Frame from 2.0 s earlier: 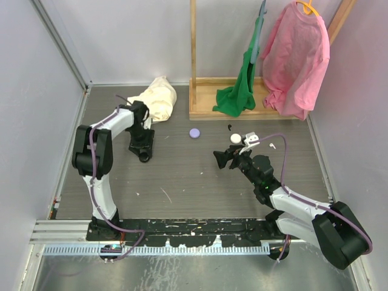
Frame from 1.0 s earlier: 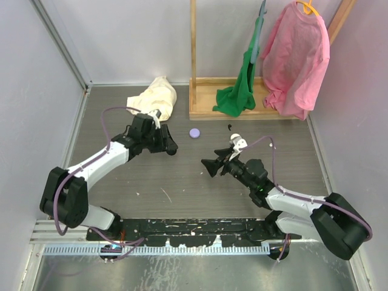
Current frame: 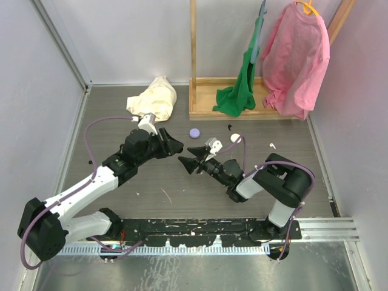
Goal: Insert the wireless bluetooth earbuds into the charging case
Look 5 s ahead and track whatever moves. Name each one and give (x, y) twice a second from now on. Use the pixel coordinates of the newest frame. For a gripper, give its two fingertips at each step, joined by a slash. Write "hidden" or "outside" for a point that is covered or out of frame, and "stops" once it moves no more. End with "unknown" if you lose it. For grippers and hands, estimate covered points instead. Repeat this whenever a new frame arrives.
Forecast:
black charging case: (178, 149) (181, 151) (184, 153) (185, 155) (187, 157) (190, 160) (192, 162) (192, 163) (192, 164) (193, 163) (196, 161)
robot's left gripper: (173, 146)/(181, 144) (176, 147)/(184, 146) (177, 150)/(186, 149) (176, 149)/(185, 150) (171, 146)/(186, 151) (176, 151)/(188, 165) (185, 152)/(192, 168) (185, 153)/(192, 165) (182, 148)/(191, 159) (177, 143)/(190, 156) (157, 141)/(175, 148)
robot's right gripper: (179, 157)/(187, 148) (175, 155)/(182, 147) (175, 155)/(180, 149) (175, 155)/(179, 150) (177, 156)/(179, 151) (186, 158)/(188, 152) (187, 168)/(188, 162) (188, 170)/(188, 163) (187, 173)/(187, 166) (187, 170)/(188, 164) (192, 169)/(194, 163)

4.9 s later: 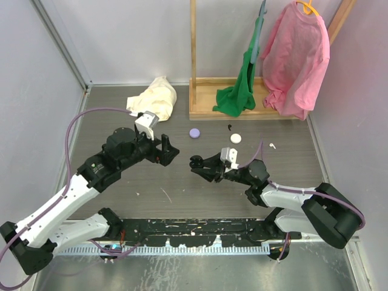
black charging case: (196, 161) (200, 162) (202, 163) (201, 164) (200, 164) (200, 164) (199, 164) (200, 164) (201, 163) (203, 166) (205, 168)
black earbud: hidden hidden (92, 162) (92, 162) (92, 162) (92, 162) (92, 162) (95, 161) (103, 159) (119, 155) (139, 157)
robot's left gripper: (161, 141)/(178, 149) (123, 145)/(143, 140) (93, 158)/(111, 144) (80, 164)/(94, 148) (83, 162)/(92, 151) (87, 164)/(93, 156) (88, 163)/(93, 158) (90, 162)/(92, 159) (99, 159)/(101, 156) (116, 153)/(118, 151) (136, 154)/(139, 152)
robot's right gripper: (191, 168)/(193, 162) (196, 169)/(199, 164) (197, 169)/(200, 164) (197, 171)/(199, 165) (196, 171)/(198, 166) (196, 171)/(198, 166) (196, 171)/(198, 166) (196, 171)/(198, 165) (197, 170)/(198, 164) (199, 172)/(201, 167) (201, 174)/(203, 168)

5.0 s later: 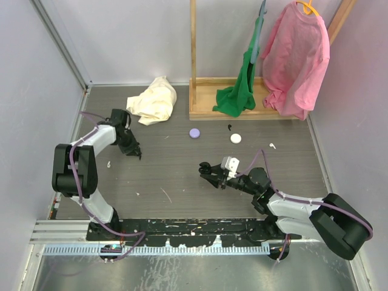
black earbud: (140, 157) (149, 169) (149, 171) (150, 173) (150, 172) (150, 172) (150, 172) (150, 172) (152, 171) (158, 166) (164, 161)
robot's left gripper: (137, 155)/(140, 153) (146, 166)/(150, 164) (146, 171)/(153, 168) (148, 172)/(155, 170) (147, 173)/(156, 171) (142, 165)/(150, 165) (146, 167)/(153, 168) (146, 170)/(152, 171) (148, 171)/(152, 172) (152, 169)/(156, 169) (163, 158)/(166, 158)

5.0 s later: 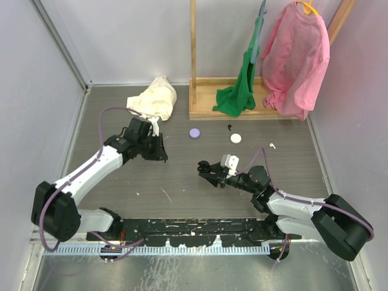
black charging case: (204, 167) (201, 163) (199, 159) stops
black earbud: (165, 161) (178, 155) (188, 157) (195, 158) (198, 160) stops
robot's left gripper: (164, 157)/(167, 157) (177, 150)/(180, 151) (187, 152)/(190, 154) (195, 154)/(197, 156) (198, 155)/(200, 158) (197, 157)/(199, 160) (197, 157)/(199, 161) (198, 157)/(200, 160) (198, 156)/(200, 160) (197, 156)/(200, 161) (194, 156)/(200, 167)
robot's right gripper: (199, 173)/(202, 167) (197, 169)/(199, 164) (193, 166)/(195, 161) (192, 165)/(194, 159) stops

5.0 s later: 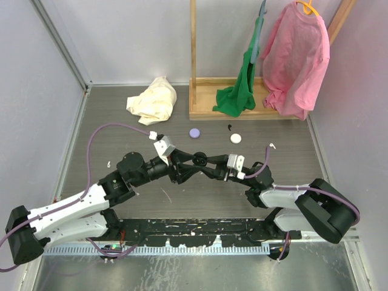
black earbud: (199, 159) (199, 159) (199, 159) (199, 159) (199, 159) (199, 159) hidden hidden hidden hidden (166, 197)
robot's left gripper: (194, 156)/(200, 166) (193, 155)/(200, 167) (195, 160)/(202, 170) (197, 162)/(203, 170) (201, 167)/(205, 175) (194, 158)/(201, 165) (196, 156)/(202, 161) (198, 158)/(203, 162) (198, 157)/(202, 161) (198, 158)/(202, 163) (198, 157)/(202, 166)

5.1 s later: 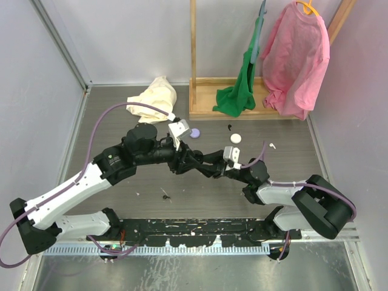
black charging case: (196, 156) (201, 155) (202, 158) (203, 161) (204, 162) (204, 162) (204, 162) (204, 161) stops
black earbud: (166, 197) (137, 199) (137, 199) (137, 199) (137, 199) (137, 200) (140, 200) (159, 192) (172, 187) stops
robot's left gripper: (195, 155)/(200, 164) (168, 161)/(179, 167) (145, 185)/(157, 185) (130, 193)/(141, 190) (130, 199)/(138, 196) (134, 198)/(139, 196) (137, 199)/(141, 198) (156, 190)/(159, 190) (172, 183)/(178, 184) (167, 183)/(176, 186) (160, 181)/(169, 184)
robot's right gripper: (191, 162)/(192, 156) (196, 161)/(199, 157) (198, 165)/(201, 161) (199, 168)/(202, 163) (199, 168)/(202, 163) (199, 168)/(202, 163) (199, 168)/(202, 163) (200, 167)/(202, 162) stops

